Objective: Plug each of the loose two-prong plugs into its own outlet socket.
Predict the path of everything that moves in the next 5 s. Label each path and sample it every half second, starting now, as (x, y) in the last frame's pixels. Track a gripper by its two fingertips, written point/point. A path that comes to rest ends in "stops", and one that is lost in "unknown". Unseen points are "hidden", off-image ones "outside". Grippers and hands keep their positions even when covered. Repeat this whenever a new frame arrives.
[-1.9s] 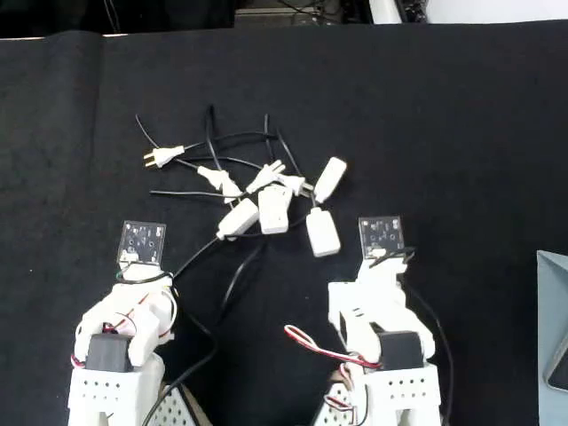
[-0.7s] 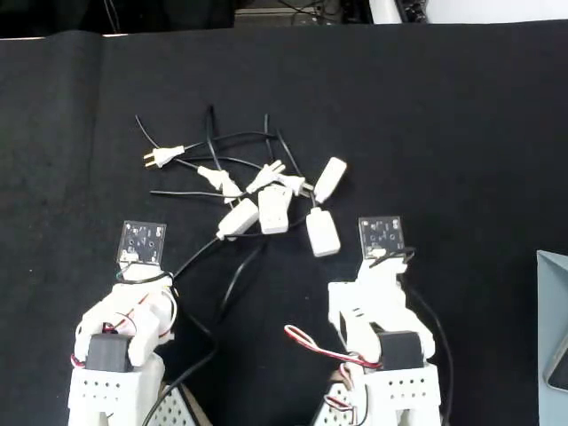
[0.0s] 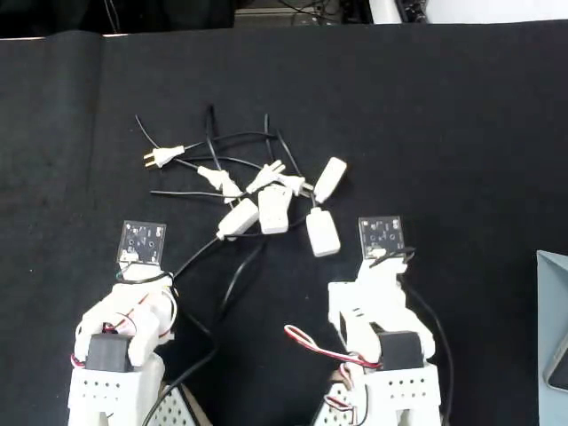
white outlet socket with cord: (277, 207) (277, 207) (277, 207) (277, 207) (277, 207) (277, 207) (277, 207) (277, 207) (275, 210) (273, 215) (272, 219)
left gripper: (149, 295)/(142, 294) (134, 294)/(127, 294) (138, 294)/(131, 294) (131, 292)/(124, 292) stops
right gripper: (374, 286)/(381, 286) (374, 286)/(381, 286) (395, 281)/(402, 281) (389, 272)/(397, 271) (339, 215)/(351, 210) (299, 187)/(319, 178) (288, 185)/(311, 175) (276, 187)/(301, 176) (275, 190)/(300, 178) (281, 193)/(303, 182) (288, 193)/(306, 183)

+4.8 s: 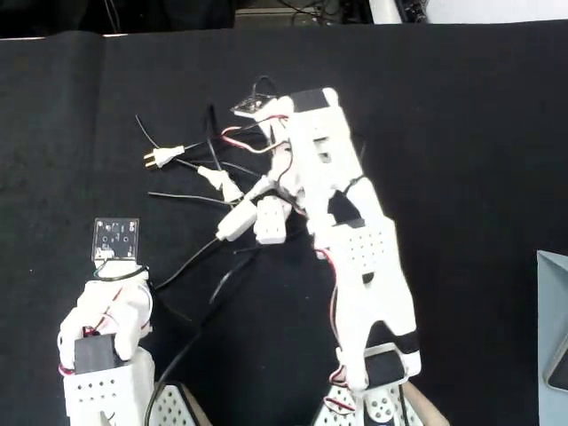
white two-prong plug with cord: (164, 156) (164, 156) (164, 156) (164, 159) (162, 166) (160, 173) stops
white two-prong plug with cord: (231, 190) (231, 190) (231, 190) (228, 192) (222, 198) (216, 204) stops
white two-prong plug with cord: (263, 185) (265, 183) (267, 182) (277, 183) (303, 187) (329, 191) (333, 237) (319, 286) (320, 293) (318, 283) (315, 256)
white outlet socket with cord: (271, 220) (275, 219) (277, 218) (281, 217) (290, 213) (299, 210) stops
white outlet socket with cord: (328, 233) (334, 232) (338, 232) (339, 231) (340, 231) (341, 231) (342, 231) hidden hidden hidden hidden
right gripper: (285, 195)/(304, 184) (293, 191)/(308, 181) (297, 188)/(310, 180) (303, 190)/(315, 181) (318, 195)/(329, 184) (332, 200)/(343, 186) (333, 245)/(343, 231) (318, 295)/(329, 281) (319, 300)/(330, 286) (316, 290)/(327, 276) (313, 264)/(326, 253)

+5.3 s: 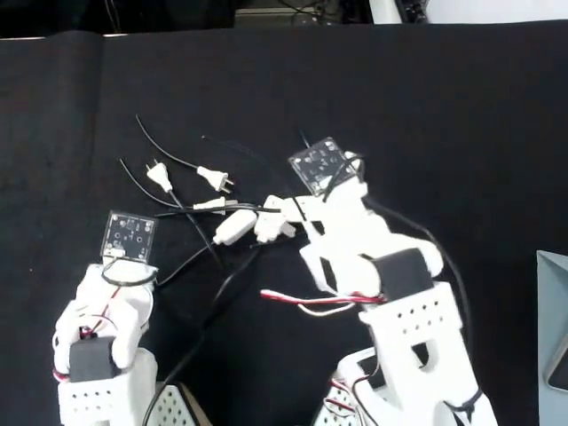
white two-prong plug with cord: (315, 238) (331, 213) (341, 207) (346, 206) (346, 206) (346, 206) (346, 208) stops
white two-prong plug with cord: (282, 226) (282, 226) (282, 226) (282, 226) (278, 205) stops
white outlet socket with cord: (235, 227) (235, 227) (235, 227) (235, 227) hidden hidden hidden (223, 256) stops
white outlet socket with cord: (303, 209) (303, 209) (303, 209) (303, 209) (307, 198) (304, 186) stops
left gripper: (134, 288)/(125, 286) (178, 253)/(160, 242) (217, 241)/(197, 225) (241, 235)/(225, 217) (231, 224)/(215, 209) (225, 231)/(201, 218) (218, 241)/(192, 229) (211, 251)/(183, 241) (223, 256)/(191, 244) (215, 251)/(183, 243) (213, 252)/(184, 245)
right gripper: (312, 246)/(328, 238) (330, 225)/(346, 220) (339, 220)/(355, 218) (343, 219)/(359, 218) stops

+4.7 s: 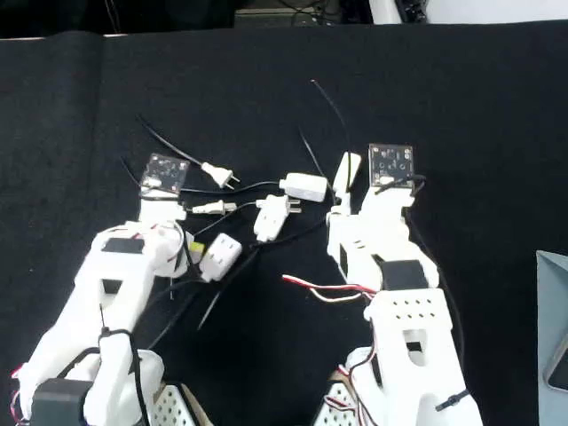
white two-prong plug with cord: (346, 211) (346, 211) (346, 211) (346, 211) (335, 213) (281, 219) (242, 225) (203, 230) (201, 241) (201, 250) (208, 251)
white outlet socket with cord: (220, 257) (220, 257) (219, 257) (213, 257) (200, 265) stops
left gripper: (203, 247)/(173, 243) (220, 256)/(191, 246) (232, 264)/(206, 248) (222, 266)/(202, 250) (200, 268)/(175, 253) (159, 253)/(116, 250) (155, 260)/(111, 259) (152, 267)/(106, 267) (173, 238)/(117, 242) (184, 214)/(121, 225) (154, 211)/(92, 234)
right gripper: (342, 223)/(358, 222) (342, 223)/(358, 222) (342, 223)/(358, 222) (342, 223)/(358, 222) (330, 224)/(346, 222) (277, 230)/(293, 224) (239, 236)/(253, 228) (201, 242)/(214, 232) (201, 254)/(213, 243) (201, 263)/(214, 252) (205, 260)/(217, 249)

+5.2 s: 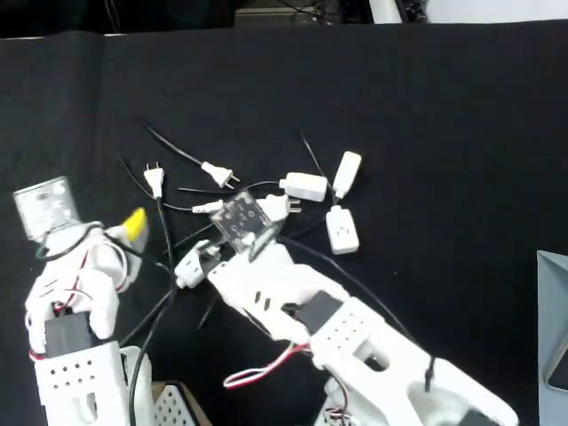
white two-prong plug with cord: (210, 251) (210, 241) (208, 243) (206, 244) (203, 246) hidden hidden (286, 108) hidden hidden (349, 73)
white outlet socket with cord: (196, 265) (196, 265) (196, 265) (196, 265) (196, 265) (197, 266) (198, 267) (247, 163) (306, 116) (343, 102) (339, 89)
left gripper: (142, 209)/(80, 238) (129, 213)/(70, 246) (128, 212)/(70, 245) (127, 211)/(70, 245) (127, 209)/(69, 244) (128, 211)/(70, 245) stops
right gripper: (206, 258)/(218, 248) (205, 250)/(217, 240) (203, 251)/(215, 241) (200, 253)/(213, 242) (198, 254)/(210, 243) (199, 259)/(212, 248) (201, 264)/(213, 252) (258, 164)/(272, 154) (313, 114)/(329, 110) (343, 103)/(365, 101) (329, 120)/(358, 114)

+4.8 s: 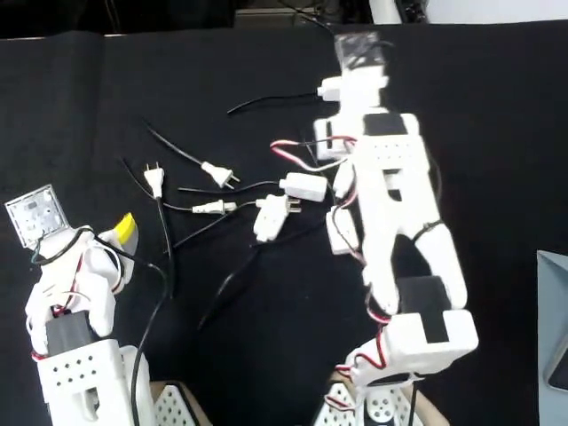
white two-prong plug with cord: (219, 174) (219, 174) (219, 174) (220, 171) (223, 161) stops
white outlet socket with cord: (304, 186) (304, 186) (304, 186) (305, 184) (306, 176) hidden hidden hidden hidden hidden (255, 280)
right gripper: (339, 99)/(369, 98) (313, 151)/(340, 139) (293, 193)/(316, 173) (297, 196)/(313, 174) (297, 193)/(312, 172) (280, 226)/(293, 205) (263, 259)/(273, 238) (249, 285)/(257, 263) (248, 284)/(258, 263) (247, 283)/(258, 262) (250, 284)/(264, 263)

